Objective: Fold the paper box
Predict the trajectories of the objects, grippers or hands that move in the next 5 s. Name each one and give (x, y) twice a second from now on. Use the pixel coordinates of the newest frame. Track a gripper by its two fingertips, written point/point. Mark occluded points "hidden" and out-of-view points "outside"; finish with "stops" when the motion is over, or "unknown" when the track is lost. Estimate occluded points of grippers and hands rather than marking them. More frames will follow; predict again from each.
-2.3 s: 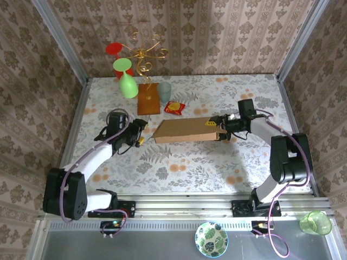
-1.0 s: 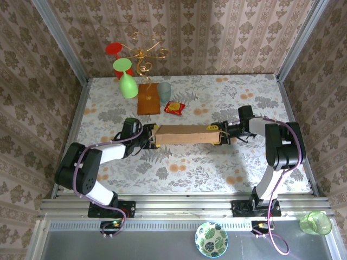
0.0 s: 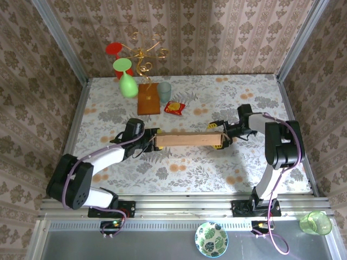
brown cardboard box: (188, 139) (176, 136) (169, 135) (168, 134) (168, 134) (168, 134) (167, 134) stops
robot's left gripper: (162, 143)/(161, 133) (149, 146)/(147, 136) (143, 148)/(141, 139) (141, 147)/(140, 138) (143, 147)/(142, 138) (143, 147)/(142, 138) (143, 147)/(142, 138) (143, 147)/(142, 138) (143, 147)/(142, 138) (136, 145)/(135, 130) (119, 142)/(121, 130)
robot's right gripper: (207, 130)/(211, 144) (218, 115)/(224, 126) (210, 119)/(217, 117) (202, 122)/(207, 118) (201, 121)/(204, 118) (202, 119)/(202, 119) (199, 119)/(199, 119) (199, 119)/(199, 119) (199, 123)/(199, 123) (198, 122)/(198, 122) (196, 121)/(196, 121)

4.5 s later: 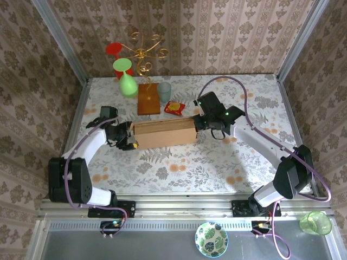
robot's left gripper: (136, 145)/(135, 131) (120, 142)/(121, 130) (118, 129)/(125, 128) (125, 132)/(130, 133) (127, 129)/(130, 129) (121, 127)/(131, 128) (127, 127)/(131, 128) (130, 125)/(130, 125) (131, 126)/(131, 126) (130, 130)/(130, 130) (130, 132)/(130, 132)

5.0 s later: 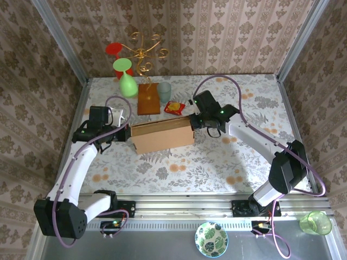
robot's left gripper: (130, 132)/(130, 132) (131, 134)/(131, 134) (131, 134)/(131, 134) (131, 134)/(131, 134) (131, 134)/(131, 134) (129, 135)/(133, 135) (120, 131)/(130, 125) (125, 142)/(130, 131) (125, 138)/(128, 127) (128, 136)/(130, 125) (130, 134)/(130, 132)
robot's right gripper: (193, 121)/(193, 121) (193, 122)/(193, 122) (192, 125)/(201, 125) (193, 115)/(201, 127) (193, 117)/(196, 131) (193, 121)/(195, 130) (192, 121)/(194, 130) stops

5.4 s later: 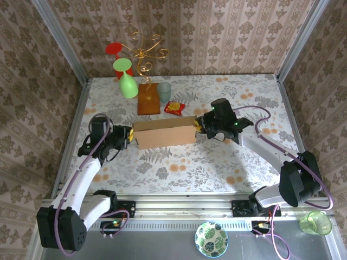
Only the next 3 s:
brown cardboard box: (165, 132) (180, 135) (186, 137) stops
robot's left gripper: (132, 134)/(133, 131) (146, 142)/(148, 135) (145, 147)/(147, 140) (106, 136)/(118, 121) (98, 147)/(118, 144) (100, 128)/(119, 126) (102, 124)/(120, 123)
robot's right gripper: (196, 123)/(197, 126) (213, 128)/(215, 132) (222, 148)/(226, 154) (239, 115)/(255, 128) (240, 131)/(260, 134) (234, 122)/(252, 124) (232, 120)/(250, 120)

